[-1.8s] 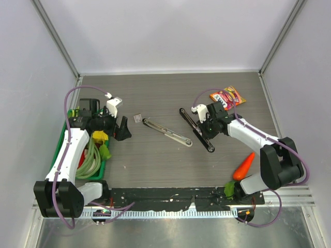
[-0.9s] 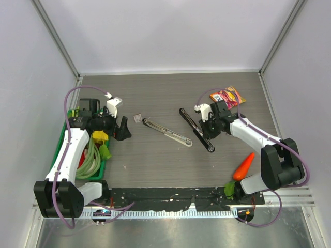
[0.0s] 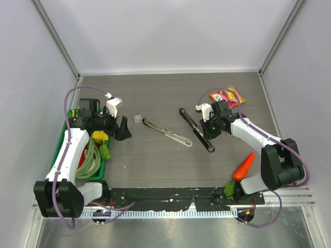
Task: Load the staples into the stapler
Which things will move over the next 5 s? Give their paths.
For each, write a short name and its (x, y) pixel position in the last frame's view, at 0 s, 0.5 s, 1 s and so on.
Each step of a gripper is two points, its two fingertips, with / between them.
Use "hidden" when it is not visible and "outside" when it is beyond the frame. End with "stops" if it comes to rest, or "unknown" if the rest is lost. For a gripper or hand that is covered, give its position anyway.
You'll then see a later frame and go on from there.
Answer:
robot's left gripper: (119, 127)/(131, 135) (119, 127)/(131, 135) (119, 127)/(131, 135) (119, 127)/(131, 135) (119, 127)/(132, 135) (119, 127)/(132, 135) (119, 127)/(132, 135) (122, 122)/(134, 128) (152, 99)/(163, 105) (159, 96)/(170, 99) (168, 103)/(178, 105)
robot's right gripper: (205, 137)/(207, 136) (205, 137)/(207, 136) (205, 137)/(206, 136) (205, 137)/(207, 136) (206, 137)/(207, 136) (207, 138)/(208, 137) (205, 140)/(211, 137) (207, 145)/(212, 141) (211, 142)/(218, 134) (207, 145)/(213, 137) (208, 145)/(210, 142)

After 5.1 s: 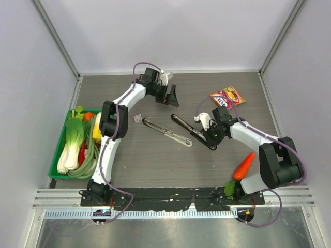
black stapler: (194, 132) (194, 132) (194, 131) (194, 130) (194, 130) (196, 131) (198, 132) (199, 134) (201, 136) (202, 138) (202, 138)
robot's left gripper: (169, 104)/(179, 105) (174, 108)/(184, 109) (173, 112)/(183, 112) (174, 114)/(183, 114) (174, 114)/(183, 114) (176, 109)/(185, 108) (195, 112)/(203, 112) (199, 116)/(207, 116) (201, 118)/(209, 118) (204, 121)/(211, 121) (171, 102)/(179, 104)
robot's right gripper: (208, 144)/(210, 142) (209, 143)/(211, 141) (209, 142)/(211, 140) (209, 142)/(211, 140) (208, 142)/(210, 140) (209, 142)/(210, 140) (207, 142)/(209, 139) (209, 147)/(213, 141) (210, 147)/(214, 141) (216, 149)/(220, 143) (213, 141)/(218, 132)

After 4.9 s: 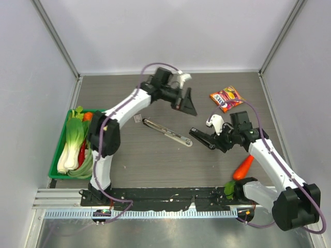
beige stapler: (168, 132) (168, 132) (168, 132) (172, 136) (175, 140) (176, 140) (176, 141) (177, 141) (178, 141) stops
robot's left gripper: (189, 112)/(197, 114) (134, 109)/(144, 109) (134, 114)/(144, 114) (135, 115)/(145, 115) (148, 127)/(156, 126) (149, 133)/(159, 133) (150, 132)/(158, 132) (152, 132)/(156, 132) (152, 133)/(156, 133) (161, 132)/(165, 133) (170, 127)/(174, 129)
robot's right gripper: (216, 147)/(221, 140) (183, 145)/(187, 134) (177, 140)/(181, 130) (181, 139)/(182, 137) (189, 146)/(190, 144) (189, 147)/(190, 145) (189, 147)/(190, 145) (190, 148)/(191, 146) (190, 149)/(191, 146) (193, 150)/(194, 147) (191, 150)/(191, 148)

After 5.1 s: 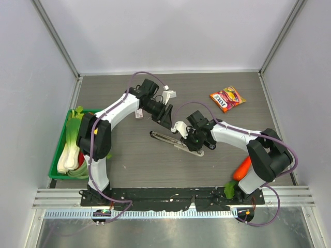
robot's left gripper: (169, 126)/(173, 129) (151, 127)/(158, 129) (151, 131)/(157, 133) (152, 134)/(155, 135) (162, 135)/(164, 136) (170, 134)/(172, 135) (146, 131)/(153, 133) (150, 137)/(156, 137) (153, 137)/(156, 137) (162, 139)/(163, 140) (157, 140)/(159, 143)

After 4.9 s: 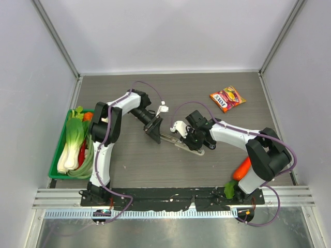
beige stapler: (178, 143) (178, 143) (178, 143) (178, 143) (178, 143) (178, 142) (177, 142) (177, 142) (177, 143) (185, 143) (190, 146)
robot's left gripper: (159, 140)/(160, 143) (153, 141)/(154, 144) (158, 139)/(158, 140) (159, 136)/(159, 142) (155, 135)/(156, 142) (157, 127)/(158, 137) (152, 129)/(153, 139) (155, 132)/(155, 140) (154, 134)/(154, 138) (167, 127)/(168, 130) (177, 127)/(178, 131)

